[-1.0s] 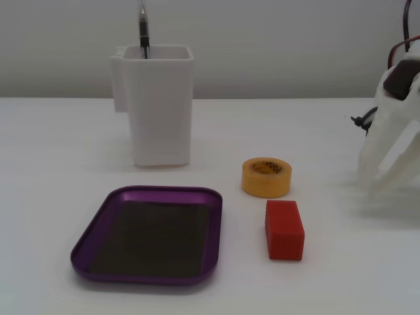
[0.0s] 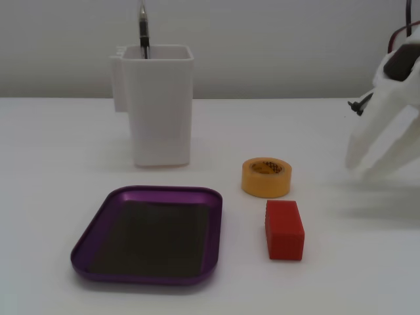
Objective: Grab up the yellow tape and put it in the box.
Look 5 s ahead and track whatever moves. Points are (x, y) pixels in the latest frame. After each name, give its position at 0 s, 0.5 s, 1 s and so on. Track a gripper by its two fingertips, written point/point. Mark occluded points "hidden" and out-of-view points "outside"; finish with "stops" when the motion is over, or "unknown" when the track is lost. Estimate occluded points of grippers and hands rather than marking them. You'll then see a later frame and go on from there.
yellow tape roll: (266, 177) (266, 177) (266, 177) (266, 177) (266, 177) (295, 177) (299, 174) (253, 175) (207, 177) (171, 180) (176, 193)
white robot gripper: (350, 169)/(364, 179) (302, 136)/(339, 144) (265, 117)/(320, 123) (273, 157)/(327, 154) (278, 173)/(330, 168) (307, 174)/(327, 173) (310, 169)/(327, 169) (266, 171)/(283, 171) (221, 173)/(239, 174) (184, 171)/(204, 173) (174, 159)/(201, 160)

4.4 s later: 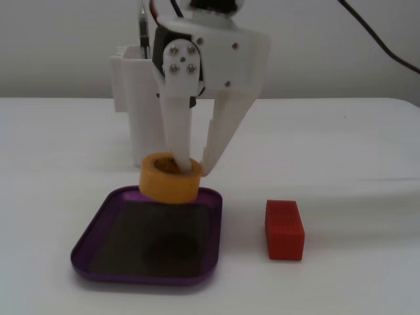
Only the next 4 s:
yellow tape roll: (170, 178) (175, 190) (180, 202) (182, 207) stops
white robot gripper: (186, 174)/(204, 175) (176, 161)/(202, 163) (167, 149)/(200, 150) (135, 66)/(180, 76) outside (336, 93)/(358, 118) (340, 157)/(369, 175) (356, 182)/(368, 190) (360, 184)/(367, 190)

